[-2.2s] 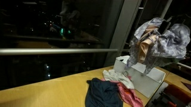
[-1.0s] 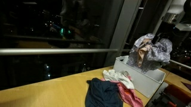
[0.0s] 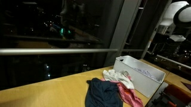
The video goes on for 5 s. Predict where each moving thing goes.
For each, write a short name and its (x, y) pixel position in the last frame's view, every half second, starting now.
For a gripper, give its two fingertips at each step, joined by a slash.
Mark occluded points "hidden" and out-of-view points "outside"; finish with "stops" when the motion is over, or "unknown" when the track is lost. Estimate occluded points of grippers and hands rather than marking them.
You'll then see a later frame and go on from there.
pink garment: (127, 93) (127, 93) (127, 93) (127, 93) (127, 93) (127, 93) (122, 95) (115, 97) (121, 90) (128, 83) (144, 72)
off-white cloth: (118, 78) (118, 78) (118, 78) (118, 78) (118, 78) (118, 79) (112, 80) (106, 83) (114, 75) (123, 65) (141, 52)
navy blue garment: (104, 95) (104, 95) (104, 95) (104, 95) (104, 95) (104, 95) (98, 96) (91, 97) (89, 98) stops
small white sock: (126, 75) (126, 75) (126, 75) (126, 76) (126, 76) (126, 78) (121, 81) (117, 83) hidden hidden hidden
gripper: (155, 55)/(150, 57) (144, 61)/(137, 65) (130, 69)/(123, 75) (124, 71)/(117, 78) (124, 72)/(119, 79) (124, 77)/(119, 82) (117, 82)/(112, 87) (109, 87)/(106, 90) (107, 88)/(105, 90) (122, 71)/(120, 73) (144, 56)/(141, 56)

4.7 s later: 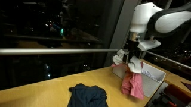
pink garment: (132, 80) (154, 64) (170, 47) (161, 50) (153, 59) (146, 69) (144, 71) stops
off-white cloth: (128, 61) (153, 44) (170, 27) (160, 32) hidden hidden hidden hidden hidden hidden hidden
navy blue garment: (88, 98) (88, 98) (88, 98) (88, 98) (88, 98) (88, 98) (88, 98) (88, 98) (88, 98) (90, 98) (100, 94)
gripper: (131, 64)/(129, 65) (157, 47)/(154, 48) (176, 30)/(174, 30) (165, 35)/(162, 35) (161, 44)/(156, 46) (153, 47)/(146, 50) (126, 60)/(117, 64) (103, 82)/(92, 84) (100, 98)/(88, 101) (102, 102)/(93, 105) (103, 101)/(100, 101)

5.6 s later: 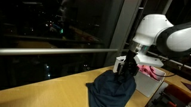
navy blue garment: (111, 90) (131, 79) (152, 58) (167, 41) (159, 46) (149, 52) (141, 58) (137, 65) (136, 67) stops
gripper: (123, 77)/(123, 77) (145, 52)/(145, 52) (167, 25)/(167, 25) (185, 6)/(185, 6) (169, 14)/(169, 14) (153, 29)/(153, 29) (148, 39)/(146, 38) (145, 40)/(139, 39) (136, 49)/(130, 52) (129, 59)/(128, 66) (122, 67)/(125, 74)

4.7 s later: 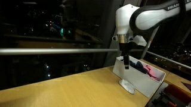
small white sock: (127, 86) (127, 86) (127, 86) (127, 87) (127, 87) (127, 78) (133, 57) (147, 49) (138, 63) (137, 65) (137, 65)
gripper: (127, 62)/(127, 68) (121, 68)/(125, 75) (121, 72)/(127, 79) (121, 78)/(127, 84) (124, 82)/(126, 85) (122, 75)/(122, 75) (132, 53)/(133, 53) (148, 43)/(149, 45) (149, 45)/(150, 49) (151, 46)/(152, 51) (151, 46)/(152, 51)

